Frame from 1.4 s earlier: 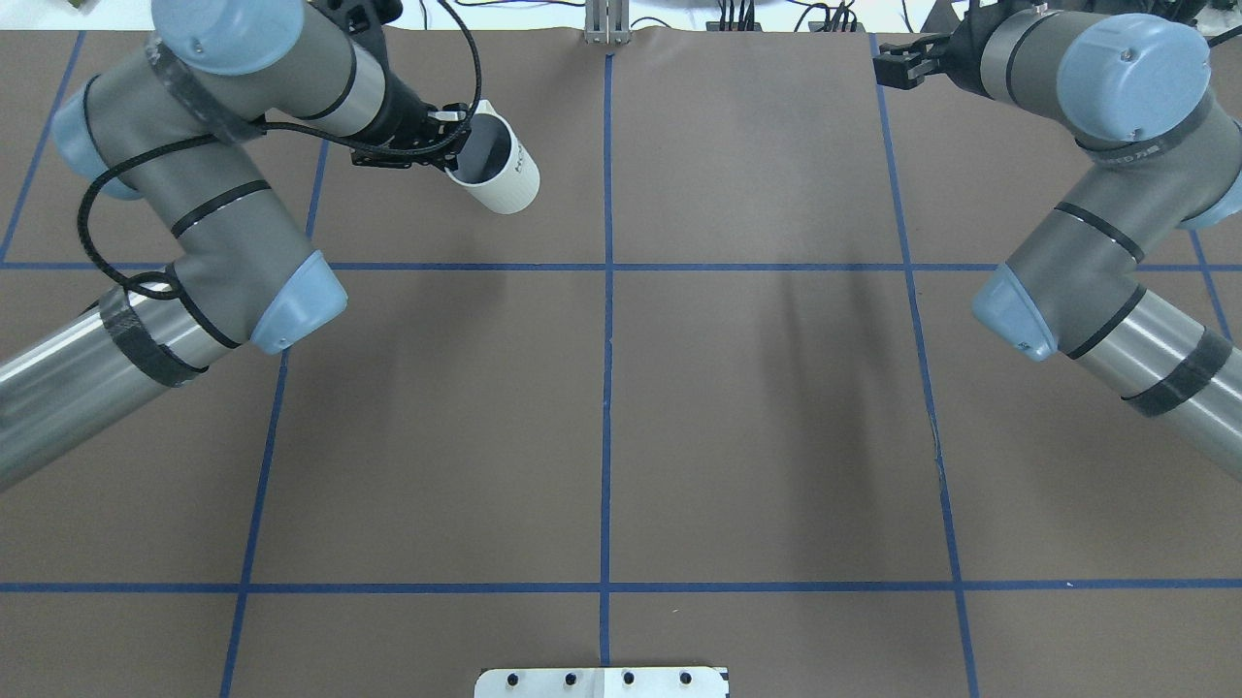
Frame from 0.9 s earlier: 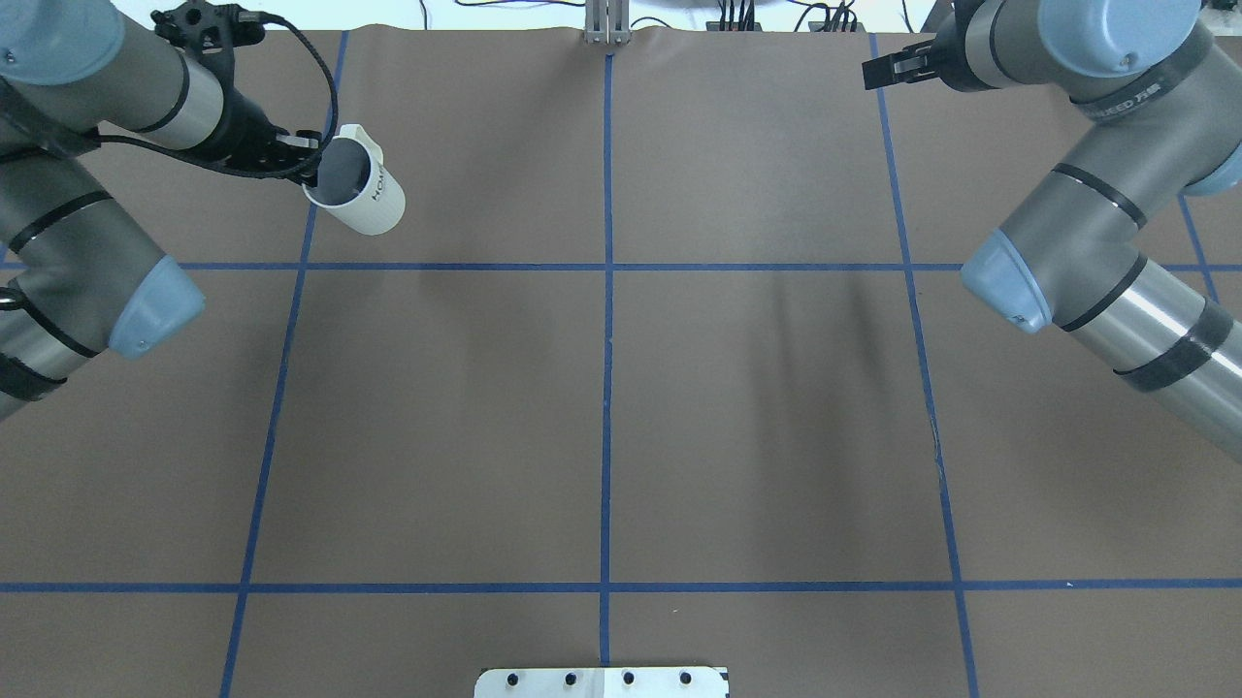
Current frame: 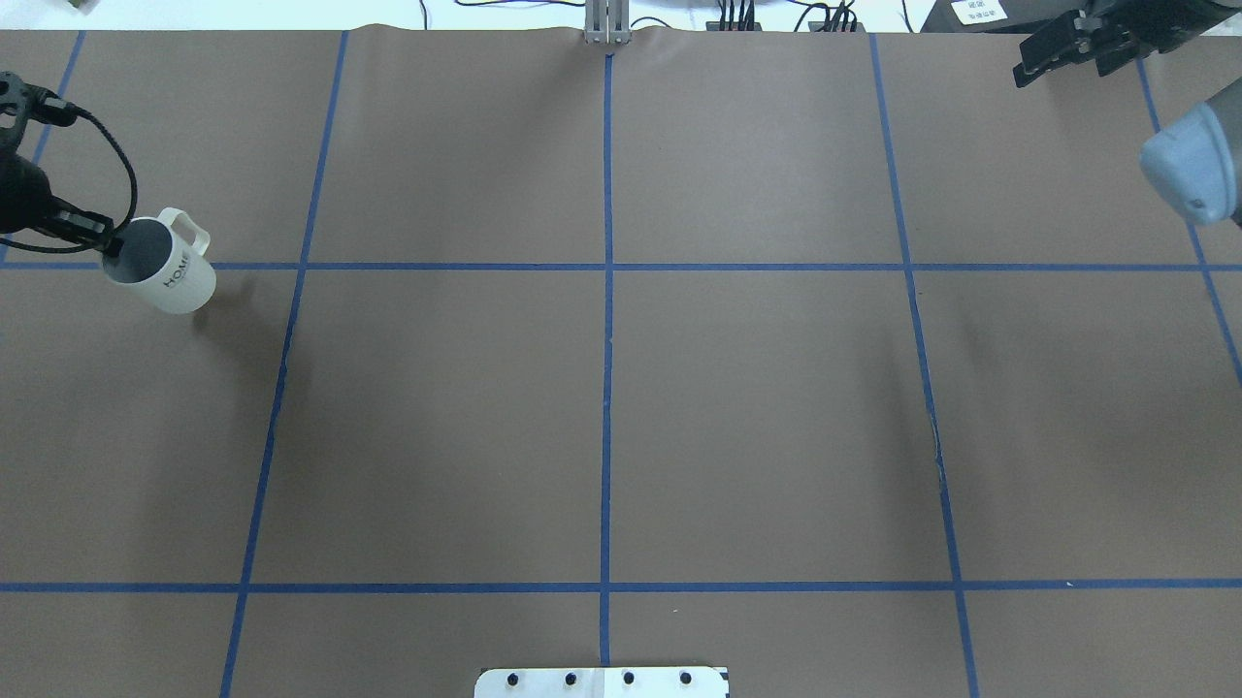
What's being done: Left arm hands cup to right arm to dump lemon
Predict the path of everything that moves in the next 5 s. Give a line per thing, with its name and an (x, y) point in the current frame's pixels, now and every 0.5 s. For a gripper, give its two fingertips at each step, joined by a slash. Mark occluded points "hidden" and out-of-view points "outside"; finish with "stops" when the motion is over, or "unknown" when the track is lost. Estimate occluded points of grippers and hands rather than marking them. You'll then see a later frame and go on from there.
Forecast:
white mug: (163, 264) (136, 287) (108, 310) stops
robot's left gripper: (118, 245)/(120, 246) (61, 287)/(63, 287) (53, 290)/(64, 294) outside/(49, 273) outside outside outside outside outside outside outside
robot's right gripper: (1017, 80)/(1093, 69) (1070, 101)/(1142, 85) (1090, 115)/(1160, 95) (1120, 137)/(1190, 119) (1168, 158)/(1239, 141) outside outside outside outside outside outside

